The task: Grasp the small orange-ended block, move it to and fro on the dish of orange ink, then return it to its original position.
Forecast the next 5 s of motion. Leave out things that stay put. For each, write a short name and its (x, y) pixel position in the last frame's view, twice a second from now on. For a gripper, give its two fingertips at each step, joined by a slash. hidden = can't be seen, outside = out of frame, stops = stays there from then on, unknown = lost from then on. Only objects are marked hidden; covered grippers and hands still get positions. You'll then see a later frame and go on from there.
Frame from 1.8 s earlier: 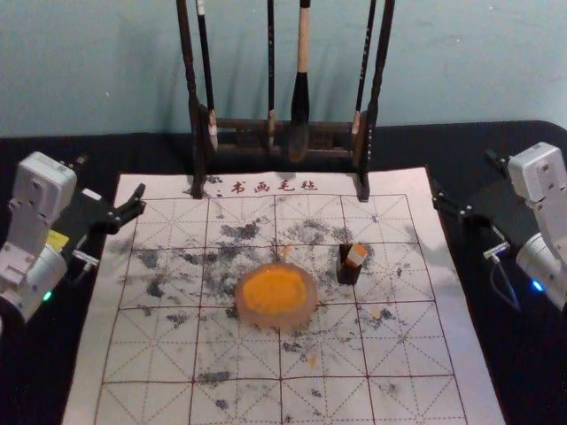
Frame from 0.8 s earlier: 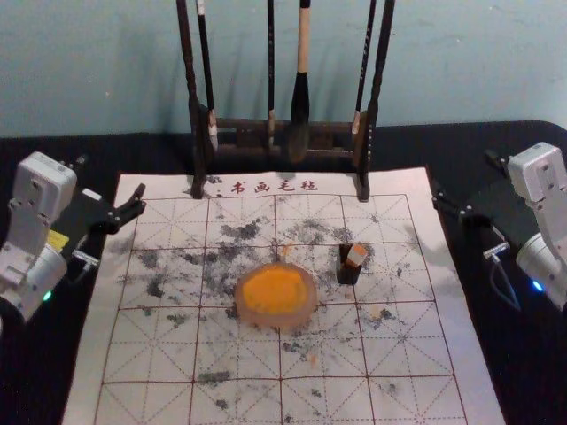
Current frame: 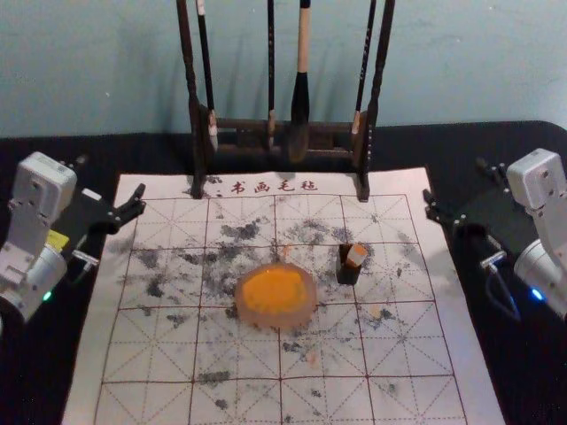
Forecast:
small orange ink stick: (353, 261) (353, 261) (353, 261) (353, 261) (353, 261) (353, 261) (353, 262) (353, 263) (353, 246) (354, 217) (310, 225)
robot's right gripper: (426, 191)/(476, 161) (391, 257)/(431, 219) (354, 281)/(389, 239) (337, 272)/(373, 231) (337, 272)/(373, 231) (339, 268)/(369, 234) (348, 258)/(362, 244) (355, 254)/(359, 249) (358, 235)/(363, 230) (365, 202)/(370, 197) (313, 208)/(318, 202)

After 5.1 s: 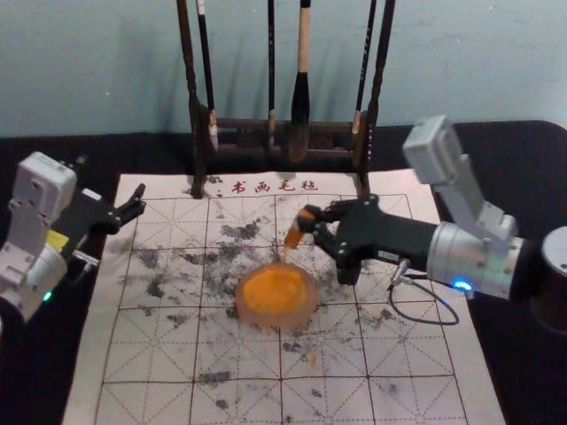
small orange ink stick: (299, 228) (284, 253) (281, 264) (285, 265) (288, 265) (289, 271) (290, 280) (276, 287) (267, 275) (271, 261) (286, 261)
robot's right gripper: (302, 215)/(306, 209) (283, 241)/(287, 234) (278, 252)/(282, 246) (279, 255)/(282, 249) (284, 250)/(288, 244) (291, 256)/(294, 250) (291, 265)/(295, 259) (276, 272)/(280, 266) (265, 262)/(268, 256) (268, 247)/(272, 241) (285, 246)/(289, 241)

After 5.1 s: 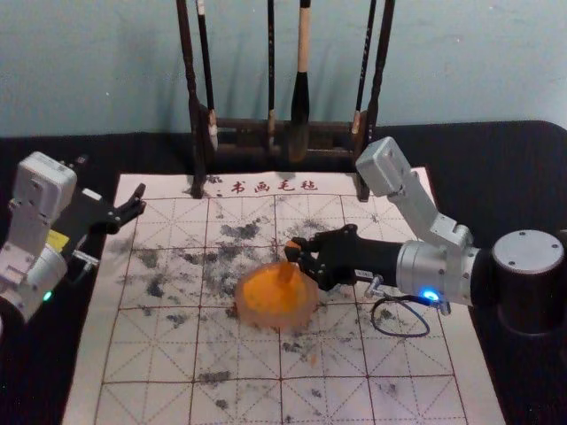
small orange ink stick: (289, 262) (288, 273) (287, 276) (284, 269) (281, 262) (280, 261) (283, 271) (286, 281) (278, 287) (271, 279) (269, 269)
robot's right gripper: (288, 247)/(292, 242) (295, 258)/(299, 252) (283, 269)/(286, 263) (266, 262)/(270, 257) (267, 249)/(271, 244) (284, 241)/(288, 236) (292, 250)/(296, 245) (290, 262)/(294, 256) (280, 271)/(284, 265) (267, 264)/(271, 259) (270, 250)/(274, 245)

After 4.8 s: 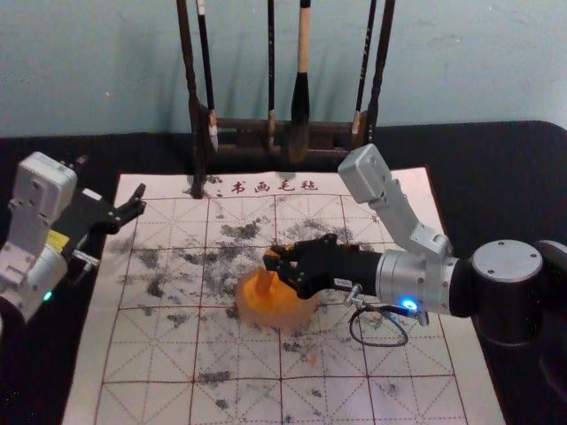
small orange ink stick: (267, 272) (274, 265) (281, 258) (287, 246) (321, 218) (361, 234) (366, 243) (363, 239) (361, 242) stops
robot's right gripper: (267, 256)/(271, 251) (276, 245)/(280, 240) (284, 243)/(289, 238) (287, 232)/(292, 226) (322, 197)/(327, 191) (371, 219)/(377, 214) (372, 228)/(377, 224) (368, 223)/(373, 219) (364, 226)/(369, 223) stops

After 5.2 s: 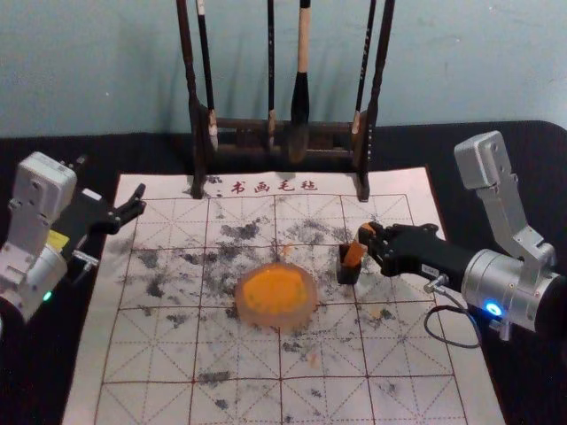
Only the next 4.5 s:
small orange ink stick: (358, 246) (358, 249) (357, 251) (355, 255) (353, 259) stops
robot's right gripper: (363, 229)/(369, 226) (360, 234)/(365, 231) (360, 237)/(366, 234) (360, 238)/(366, 234) (351, 240)/(370, 230) (341, 246)/(380, 225) (340, 239)/(383, 215) (381, 198)/(432, 176) (390, 214)/(442, 192) (390, 213)/(442, 190)

